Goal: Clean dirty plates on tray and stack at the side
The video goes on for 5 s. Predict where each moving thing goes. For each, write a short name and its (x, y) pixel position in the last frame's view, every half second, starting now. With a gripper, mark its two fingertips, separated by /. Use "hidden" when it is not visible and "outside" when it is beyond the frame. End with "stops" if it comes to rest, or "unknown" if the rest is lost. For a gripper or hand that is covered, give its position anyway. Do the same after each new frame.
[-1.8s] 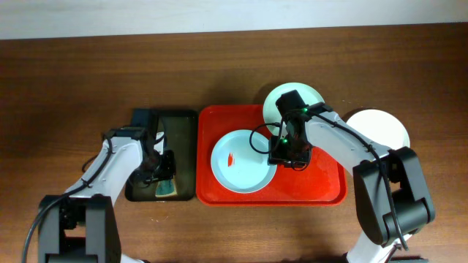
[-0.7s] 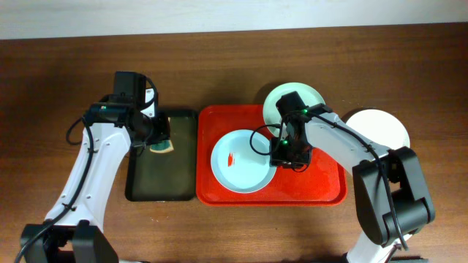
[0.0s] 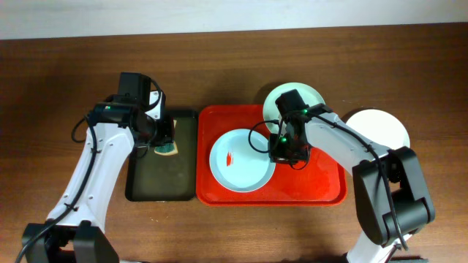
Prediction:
green and yellow sponge: (166, 139) (169, 143) (172, 148) (174, 148) (171, 132) (213, 138) (222, 137) (222, 133) (224, 136) (226, 142) (228, 147)
robot's left gripper: (166, 136)/(166, 136) (175, 151)/(175, 151) (178, 154)/(178, 154) (175, 156)/(175, 156) (169, 126)/(169, 126) (221, 136)/(221, 136) (217, 135)/(217, 135) (217, 124)/(217, 124) (215, 140)/(215, 140) (226, 153)/(226, 153) (227, 155)/(227, 155)
robot's right gripper: (272, 161)/(277, 161) (263, 162)/(278, 163) (265, 164)/(279, 165) (271, 164)/(272, 164) (271, 165)/(271, 165) stops

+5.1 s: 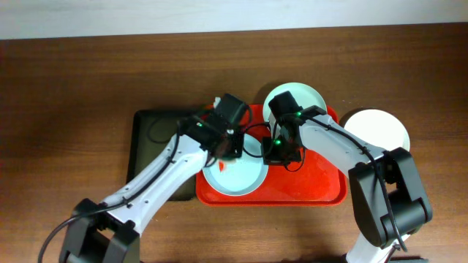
green and yellow sponge: (229, 148) (226, 152) (223, 156) (221, 157) (222, 158) (224, 151) (230, 157) (231, 164) (219, 151) (222, 159) (230, 165)
robot's left gripper: (228, 143)/(228, 143) (223, 149)/(223, 149) (224, 156)/(224, 156) (222, 157)/(222, 157) (222, 159)/(222, 159) (230, 151)/(230, 151) (232, 156)/(232, 156) (229, 164)/(229, 164) (219, 150)/(219, 150) (221, 160)/(221, 160) (229, 146)/(229, 146)

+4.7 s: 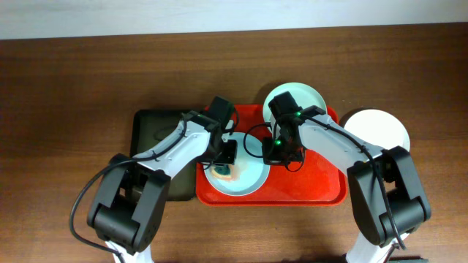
green and yellow sponge: (223, 162) (234, 166) (235, 162) (223, 144) (227, 142) (220, 147) (232, 166) (233, 149) (211, 137) (182, 141) (168, 151)
robot's left gripper: (227, 164)/(227, 164) (235, 157)/(235, 157) (240, 172)/(240, 172) (217, 138)/(217, 138) (228, 138)/(228, 138) (216, 137)/(216, 137) (240, 172)/(240, 172) (219, 140)/(219, 140) (232, 136)/(232, 136) (211, 121)/(211, 121) (165, 156)/(165, 156)

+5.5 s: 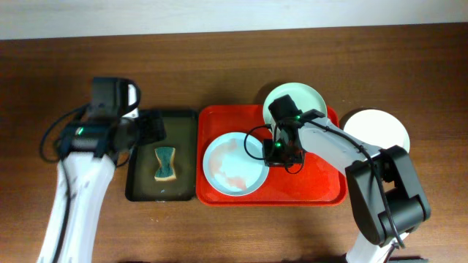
light blue plate: (235, 164) (225, 152) (202, 129) (168, 99) (152, 84) (153, 82) (160, 89) (213, 114) (329, 96) (357, 122) (375, 139)
robot's left gripper: (130, 133)/(161, 125) (118, 136)/(158, 126) stops
robot's right gripper: (266, 164)/(272, 164) (267, 154)/(268, 154) (236, 127)/(237, 127) (211, 87)/(211, 87) (184, 69)/(184, 69) (185, 65)/(185, 65) (194, 75)/(194, 75) (239, 108)/(239, 108) (375, 115)/(376, 115) (407, 160)/(407, 160) (353, 139)/(368, 147)

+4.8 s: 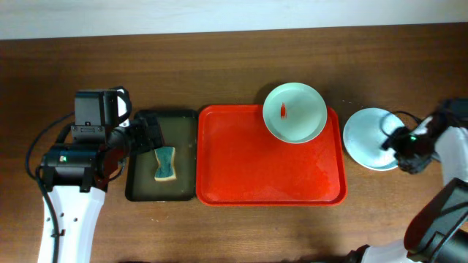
light green plate: (295, 113) (295, 113) (295, 113) (292, 116) (276, 136) (247, 160) (247, 155) (252, 151) stops
robot's left gripper: (118, 137)/(157, 126) (118, 137)/(157, 126) (118, 137)/(157, 126) (118, 137)/(157, 126) (118, 137)/(157, 126) (118, 137)/(157, 126) (118, 137)/(157, 126) (118, 137)/(157, 126) (125, 160)/(163, 150) (138, 162)/(161, 157) (144, 156)/(168, 152)
robot's right gripper: (381, 148)/(397, 162) (337, 95)/(349, 98) (318, 108)/(330, 111) (321, 117)/(328, 118) (305, 140)/(305, 140) (273, 160)/(282, 160) (281, 155)/(282, 155) (289, 123)/(299, 124) (297, 118)/(310, 117) (285, 145)/(296, 145) (283, 147)/(288, 148)

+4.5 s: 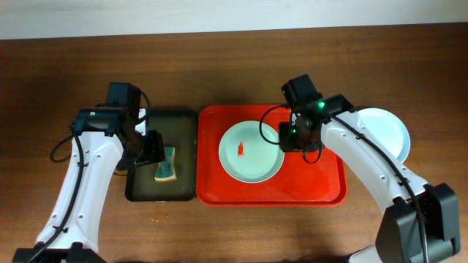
green and yellow sponge: (165, 164) (165, 164) (165, 164) (165, 164) (165, 164) (165, 164) (165, 162) (160, 145) (163, 145) (167, 150) (172, 161)
light green plate: (252, 151) (251, 152) (250, 152) (249, 153) (249, 153) (249, 153) (249, 153) (246, 154) (242, 154) stops
robot's left gripper: (138, 162)/(161, 157) (144, 156)/(168, 152) (144, 155)/(168, 151) (149, 160)/(166, 157) (156, 159)/(171, 156) (159, 164)/(169, 162) (164, 167)/(164, 167) (160, 145)/(160, 145) (166, 145)/(166, 145) (167, 146)/(167, 146) (173, 162)/(173, 162)
robot's right gripper: (285, 145)/(296, 145) (283, 147)/(288, 148) (280, 154)/(282, 154) (276, 151)/(283, 152) (276, 152)/(284, 153) (276, 152)/(284, 153) (280, 156)/(282, 156) (278, 156)/(279, 156) (270, 158)/(274, 158) (267, 154)/(277, 155) (265, 154)/(278, 155)

